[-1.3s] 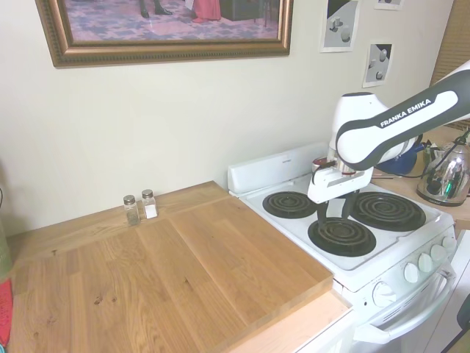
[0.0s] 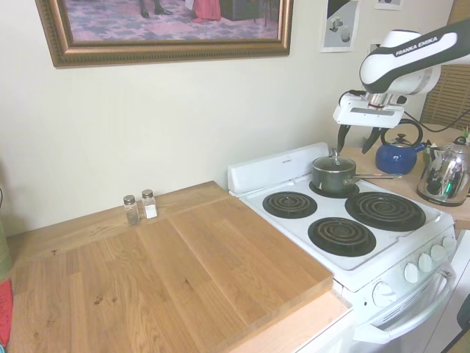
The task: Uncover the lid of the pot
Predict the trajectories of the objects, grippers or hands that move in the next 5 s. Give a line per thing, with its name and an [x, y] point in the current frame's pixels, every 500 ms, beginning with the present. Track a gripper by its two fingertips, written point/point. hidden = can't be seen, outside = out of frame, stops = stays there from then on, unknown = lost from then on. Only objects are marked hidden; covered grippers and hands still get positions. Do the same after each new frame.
glass pot lid: [334, 163] [334, 163] [334, 163] [334, 163] [334, 163] [334, 163] [334, 162] [331, 159] [330, 153] [310, 158] [281, 173]
robot gripper: [339, 153]/[363, 154] [335, 149]/[357, 152] [327, 149]/[349, 152] [323, 150]/[344, 152] [323, 151]/[339, 153] [328, 155]/[337, 155] [332, 156]/[337, 156] [330, 151]/[334, 151] [328, 144]/[332, 144] [308, 148]/[312, 147] [280, 162]/[284, 162]

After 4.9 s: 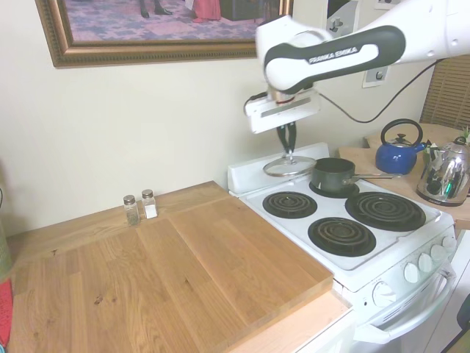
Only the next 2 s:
glass pot lid: [289, 165] [258, 197] [235, 221] stops
robot gripper: [288, 154]/[292, 153] [259, 187]/[263, 185] [238, 212]/[241, 210] [235, 216]/[241, 213] [233, 219]/[242, 213]

